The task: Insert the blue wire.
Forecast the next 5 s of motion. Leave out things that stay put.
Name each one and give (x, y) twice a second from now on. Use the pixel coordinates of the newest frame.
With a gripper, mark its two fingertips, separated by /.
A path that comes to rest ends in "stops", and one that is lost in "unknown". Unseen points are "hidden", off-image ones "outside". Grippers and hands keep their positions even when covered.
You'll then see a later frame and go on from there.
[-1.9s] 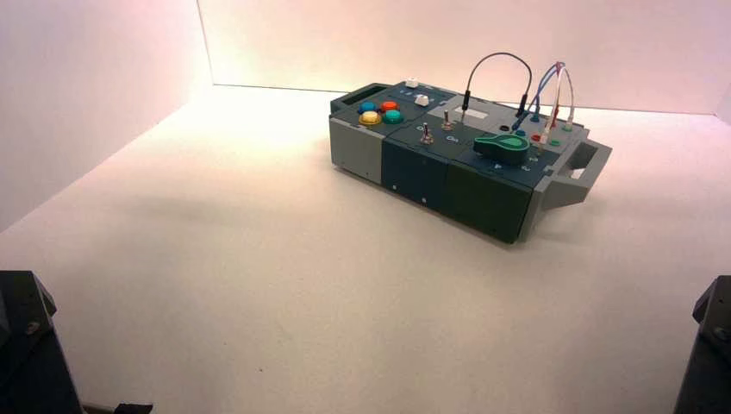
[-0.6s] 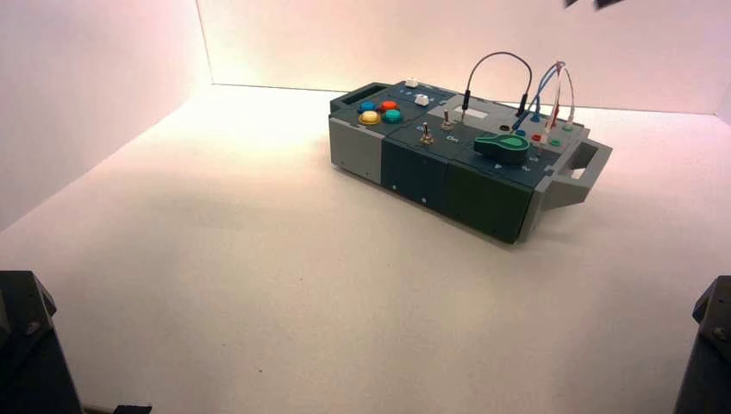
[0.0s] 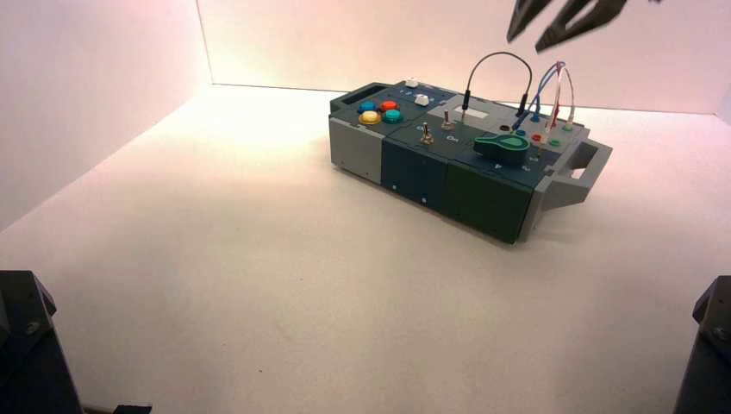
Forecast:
red wire: (554, 101) (554, 101) (554, 101) (554, 101) (553, 101) (551, 100) (549, 99) (547, 97) (544, 95) stops
white wire: (560, 104) (560, 104) (560, 104) (560, 104) (560, 104) (558, 102) (556, 100) (554, 98) (552, 96) stops
robot's left gripper: outside outside (257, 1)/(257, 1) stops
robot's right gripper: (500, 18)/(562, 44) (498, 61)/(567, 88) (491, 94)/(559, 116) (492, 95)/(559, 116) (487, 101)/(553, 119) (506, 103)/(548, 115) (513, 109)/(534, 114) (527, 96)/(527, 96) (536, 100)/(537, 100) stops

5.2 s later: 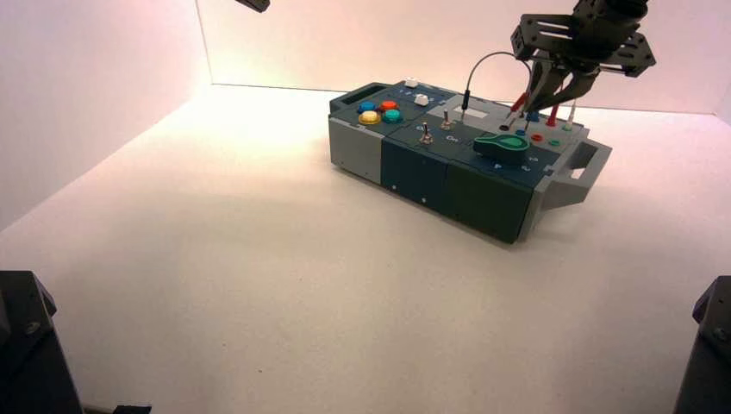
robot's right gripper: (534, 101)/(534, 101) (532, 104)/(532, 104) (530, 103)/(530, 103) (529, 103)/(529, 103) (527, 108)/(528, 108) (524, 117)/(524, 117) (534, 120)/(534, 120) (529, 128)/(529, 128) (521, 128)/(540, 129) (537, 42)/(575, 44) (573, 43)/(613, 40)

